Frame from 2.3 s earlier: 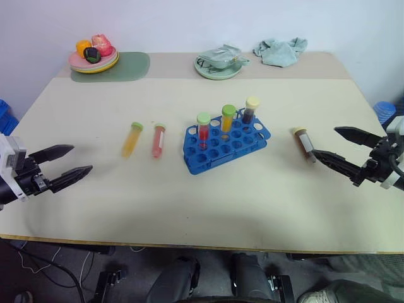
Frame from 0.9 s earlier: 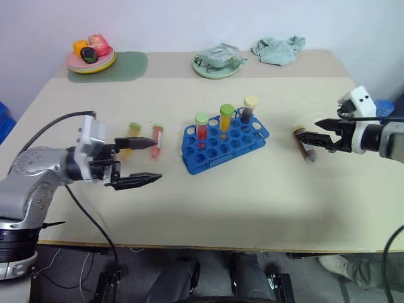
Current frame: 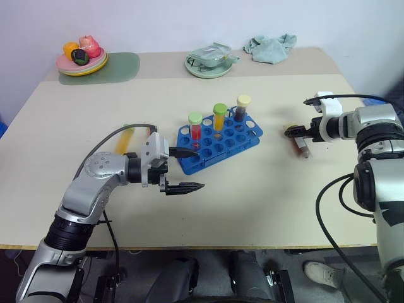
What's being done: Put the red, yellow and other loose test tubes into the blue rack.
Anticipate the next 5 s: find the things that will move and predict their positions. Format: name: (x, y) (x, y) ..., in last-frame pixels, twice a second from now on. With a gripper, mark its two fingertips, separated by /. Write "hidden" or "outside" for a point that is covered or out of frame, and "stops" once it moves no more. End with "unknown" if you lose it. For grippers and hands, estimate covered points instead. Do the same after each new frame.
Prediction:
brown test tube with cream cap: (298, 141) (294, 131) (283, 103) (264, 106) (252, 110) (247, 113) (244, 118) (244, 126) (248, 127) (252, 127) (251, 127)
yellow test tube with green cap: (124, 141) (121, 143) (120, 143) (118, 144) (117, 145) (116, 145) (116, 145) hidden (121, 142) stops
left gripper: (198, 153)/(205, 185) (195, 158)/(203, 188) (190, 159)/(198, 188) (182, 155)/(191, 183) (177, 154)/(187, 181) (172, 152)/(185, 179) (169, 149)/(183, 175) (162, 131)/(181, 153) (133, 112)/(133, 124) (124, 118)/(112, 125) (133, 131)/(116, 136)
right gripper: (287, 130)/(284, 134) (283, 123)/(280, 126) (276, 94)/(271, 96) (268, 95)/(255, 96) (260, 97)/(244, 98) (256, 101)/(240, 102) (256, 103)/(237, 106) (264, 101)/(236, 109) (266, 103)/(247, 129) (253, 111)/(244, 146) (247, 112)/(245, 152)

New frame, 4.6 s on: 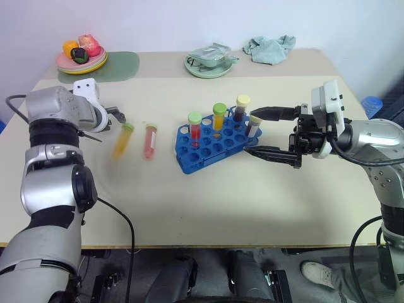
yellow test tube with green cap: (123, 141) (121, 141) (118, 134) (138, 131) (193, 118) (220, 118) (234, 119) (238, 121) (240, 121) (244, 119) (236, 120)
left gripper: (124, 121)/(109, 127) (135, 133)/(117, 138) (129, 127)/(121, 131) (143, 123)/(149, 126) (191, 105)/(203, 112) (217, 107)/(232, 113) (231, 108)/(246, 114) (235, 110)/(249, 118) (238, 110)/(251, 118) (242, 107)/(256, 116) (234, 108)/(248, 116)
right gripper: (250, 113)/(243, 149) (247, 112)/(245, 153) (248, 112)/(245, 152) (254, 116)/(248, 153) (269, 125)/(254, 158) (274, 122)/(253, 153) (277, 124)/(253, 153) (297, 137)/(270, 162) (299, 134)/(271, 158) (297, 134)/(270, 159) (294, 134)/(267, 160)

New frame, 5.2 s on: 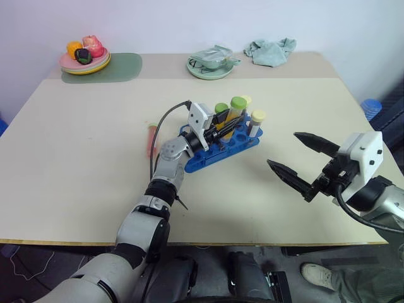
yellow test tube with green cap: (232, 120) (245, 119) (241, 121) (239, 125) (239, 124) (230, 136) stops
left gripper: (230, 109)/(244, 116) (244, 109)/(258, 118) (239, 110)/(251, 119) (238, 113)/(251, 122) (237, 113)/(249, 122) (229, 105)/(252, 127) (210, 110)/(220, 126) (186, 119)/(181, 130) (162, 128)/(143, 133) (165, 133)/(139, 140) (162, 131)/(144, 136)
right gripper: (294, 134)/(266, 160) (295, 133)/(268, 159) (295, 136)/(269, 162) (295, 135)/(269, 161) (295, 137)/(268, 162) (294, 136)/(268, 162) (291, 134)/(267, 162) (288, 133)/(265, 161) (285, 131)/(264, 160) (282, 126)/(262, 157) (265, 125)/(252, 160)

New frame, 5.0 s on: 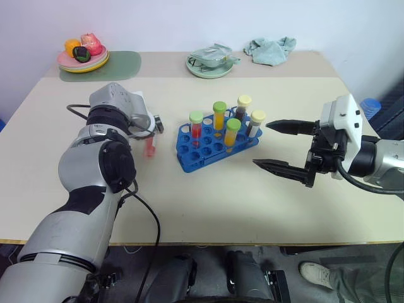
red test tube with pale green cap: (150, 140) (151, 138) (174, 114) (196, 125) (211, 131) (210, 133) (211, 134) (212, 131) stops
left gripper: (162, 131)/(144, 136) (162, 126)/(148, 133) (173, 99)/(181, 106) (193, 111)/(203, 119) (209, 118)/(220, 127) (207, 121)/(217, 129) (209, 123)/(220, 132) (210, 119)/(220, 128) stops
right gripper: (265, 125)/(252, 160) (266, 129)/(253, 164) (271, 133)/(256, 166) (278, 133)/(260, 165) (285, 133)/(264, 165) stops

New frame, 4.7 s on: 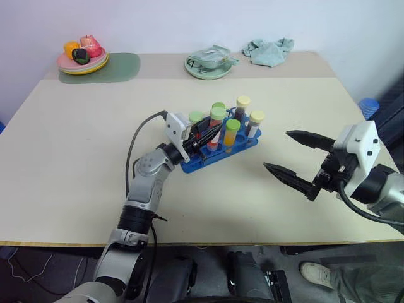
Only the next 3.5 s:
red test tube with pale green cap: (215, 129) (211, 132) (208, 134) (207, 136) (207, 136) (206, 134) (205, 137) (208, 145)
left gripper: (211, 117)/(223, 124) (207, 121)/(218, 128) (203, 124)/(213, 131) (202, 127)/(213, 134) (202, 126)/(213, 133) (201, 124)/(212, 131) (200, 128)/(211, 135) (204, 138)/(214, 145)

